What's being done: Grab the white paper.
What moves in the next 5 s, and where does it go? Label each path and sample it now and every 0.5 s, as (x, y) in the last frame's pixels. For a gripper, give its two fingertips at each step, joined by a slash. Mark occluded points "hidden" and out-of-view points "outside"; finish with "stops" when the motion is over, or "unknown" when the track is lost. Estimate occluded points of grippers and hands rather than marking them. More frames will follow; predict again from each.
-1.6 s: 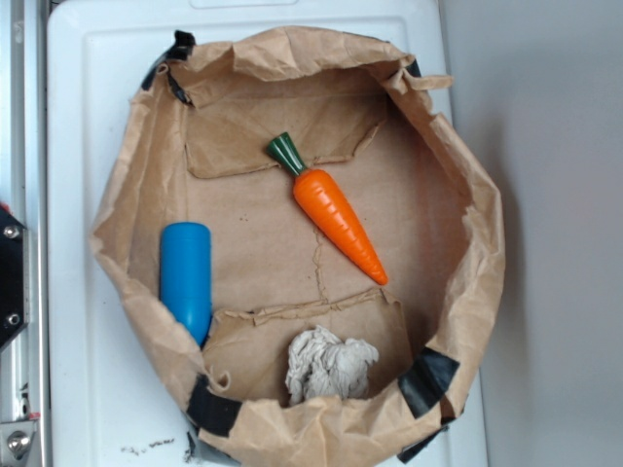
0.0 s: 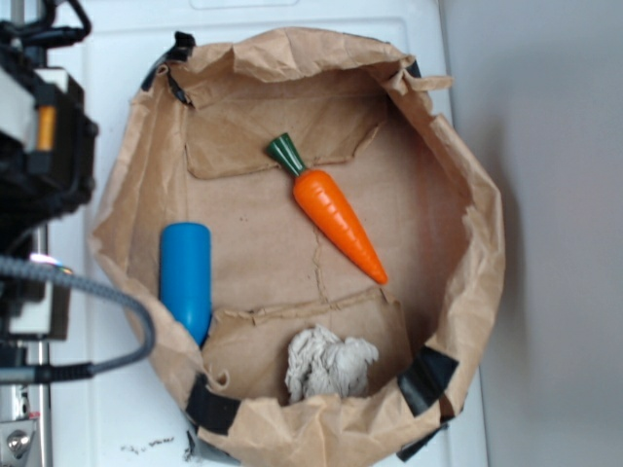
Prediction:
black robot gripper: (56, 264)/(64, 121) (68, 268)/(79, 129) (130, 278)/(142, 144) (253, 263)/(269, 135) (263, 277)/(296, 155) (251, 306)/(302, 188) (253, 355)/(317, 240) (279, 341)/(345, 232) (338, 274)/(405, 177) (308, 288)/(378, 211) (285, 326)/(357, 267)

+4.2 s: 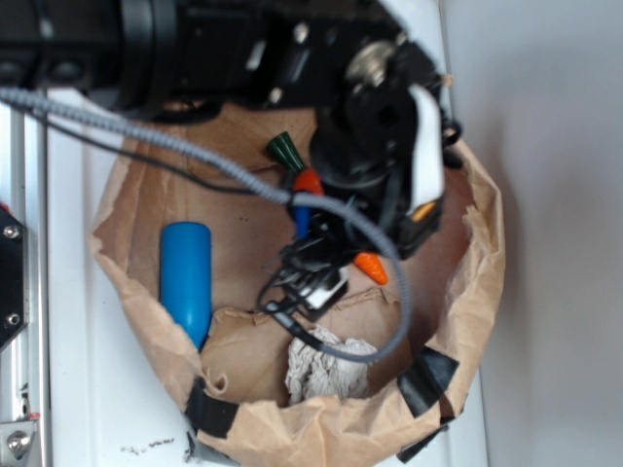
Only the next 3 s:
crumpled white paper: (330, 367) (330, 367) (330, 367) (342, 387) (336, 392) (313, 344) (314, 256)
blue plastic bottle: (186, 284) (186, 284) (186, 284) (193, 278) stops
black robot gripper: (334, 271)/(402, 175) (290, 300)/(361, 234) (288, 347)/(361, 287) (311, 376)/(380, 322) (313, 393)/(368, 350) (292, 348)/(332, 314) (296, 255)/(332, 225)

